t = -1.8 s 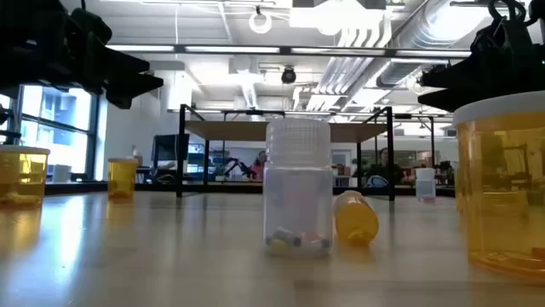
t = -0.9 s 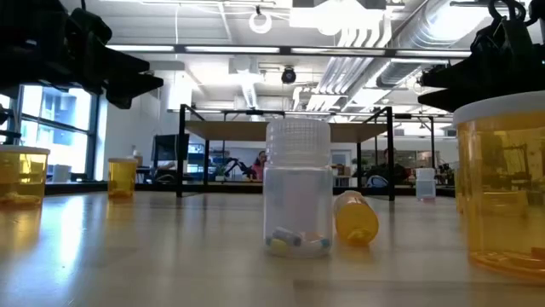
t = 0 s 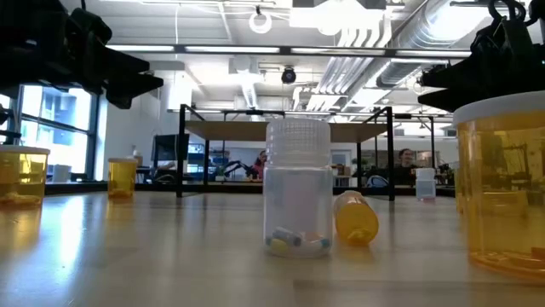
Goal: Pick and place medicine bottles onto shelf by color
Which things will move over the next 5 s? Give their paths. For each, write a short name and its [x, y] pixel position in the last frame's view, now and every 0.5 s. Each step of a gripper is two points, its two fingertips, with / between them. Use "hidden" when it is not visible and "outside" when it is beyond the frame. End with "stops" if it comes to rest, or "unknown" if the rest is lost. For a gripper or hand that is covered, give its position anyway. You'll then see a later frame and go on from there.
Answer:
robot's left gripper: [163, 83]/[150, 68] [163, 83]/[150, 68] [163, 83]/[150, 68] [163, 83]/[150, 68] [163, 80]/[150, 67] [163, 82]/[150, 69] [163, 83]/[150, 68] [163, 109]/[155, 97] [160, 122]/[160, 108] [167, 98]/[165, 79] [159, 85]/[169, 66]

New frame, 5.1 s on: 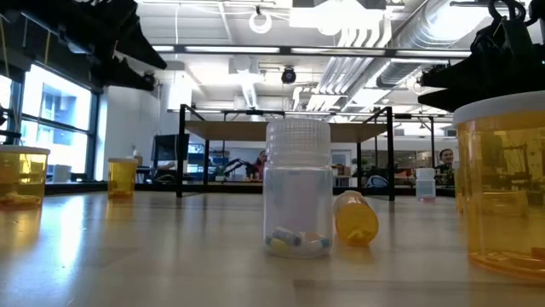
amber pill bottle with white cap: [122, 178] [122, 178] [122, 178] [122, 178] [122, 178] [122, 178] [121, 178] [123, 178] [123, 177] [145, 160] [175, 124]
robot's left gripper: [154, 90]/[166, 70] [122, 127]/[144, 116] [116, 142]/[145, 137] [109, 156]/[141, 155] [106, 163]/[138, 168] [103, 169]/[134, 176] [106, 171]/[129, 176] [115, 171]/[133, 174] [116, 171]/[131, 175] [139, 154]/[153, 156] [172, 118]/[184, 116]

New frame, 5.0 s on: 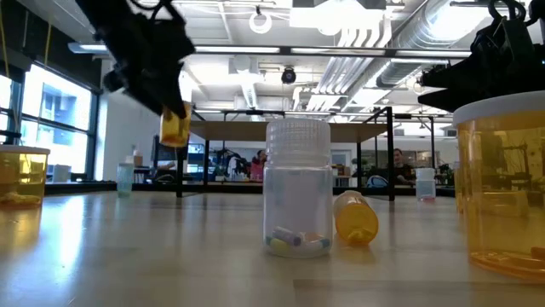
amber pill bottle with white cap: [175, 124] [216, 72] [222, 87] [224, 109] [223, 114] stops
robot's left gripper: [172, 118]/[184, 116] [211, 70]/[221, 68] [219, 82]/[229, 79] [218, 113]/[228, 112] [218, 116]/[228, 115] [217, 117]/[228, 116] [216, 106]/[229, 104] [219, 63]/[229, 53] [214, 58]/[217, 43] [223, 54]/[219, 33] [221, 48]/[213, 24]

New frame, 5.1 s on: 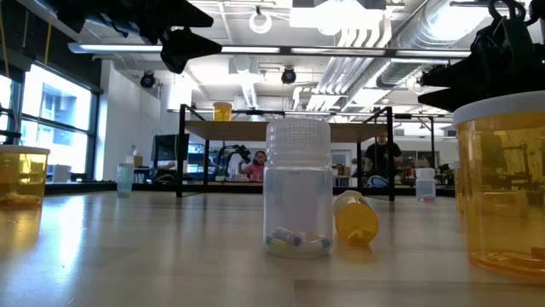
robot's right gripper: [421, 83]/[417, 99] [422, 80]/[417, 98] [429, 22]/[417, 48] [399, 25]/[390, 45] [371, 82]/[362, 94] [335, 113]/[330, 119] [309, 146]/[308, 150] [311, 162]/[311, 164] stops

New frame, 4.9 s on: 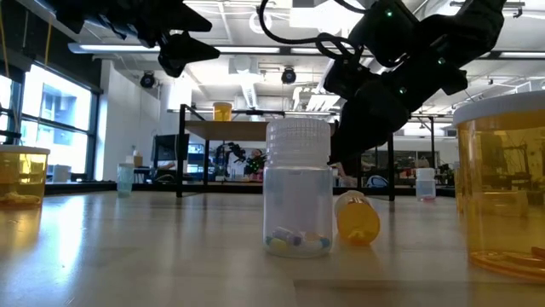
translucent teal bottle: hidden hidden [303, 72] [339, 59] [346, 92] [342, 106] [342, 117] stops
robot's right gripper: [312, 165]/[311, 167] [301, 144]/[300, 146] [301, 54]/[301, 57] [337, 40]/[342, 42] [340, 93]/[346, 94] [334, 100]/[340, 101] [334, 112]/[341, 113] [336, 114]/[345, 115] [339, 96]/[350, 98] [353, 82]/[360, 88] [341, 77]/[343, 89]

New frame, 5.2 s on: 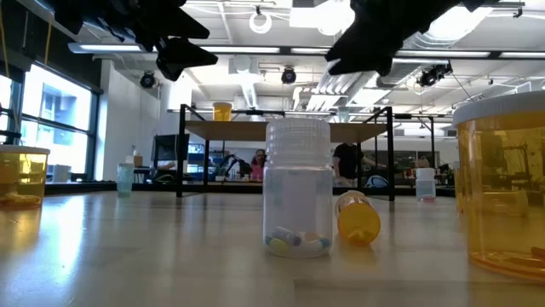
small clear bottle: hidden hidden hidden hidden hidden hidden hidden hidden hidden [258, 66] [263, 80]
robot's left gripper: [216, 60]/[208, 37] [234, 98]/[229, 87] [261, 122]/[263, 120] [279, 151]/[284, 154] [275, 162]/[282, 166] [273, 167]/[280, 171] [275, 169]/[278, 171] [276, 160]/[279, 161] [261, 77]/[265, 75] [251, 48]/[257, 45] [262, 95]/[268, 94]
robot's right gripper: [324, 58]/[328, 71] [324, 37]/[330, 49] [326, 42]/[331, 53] stops

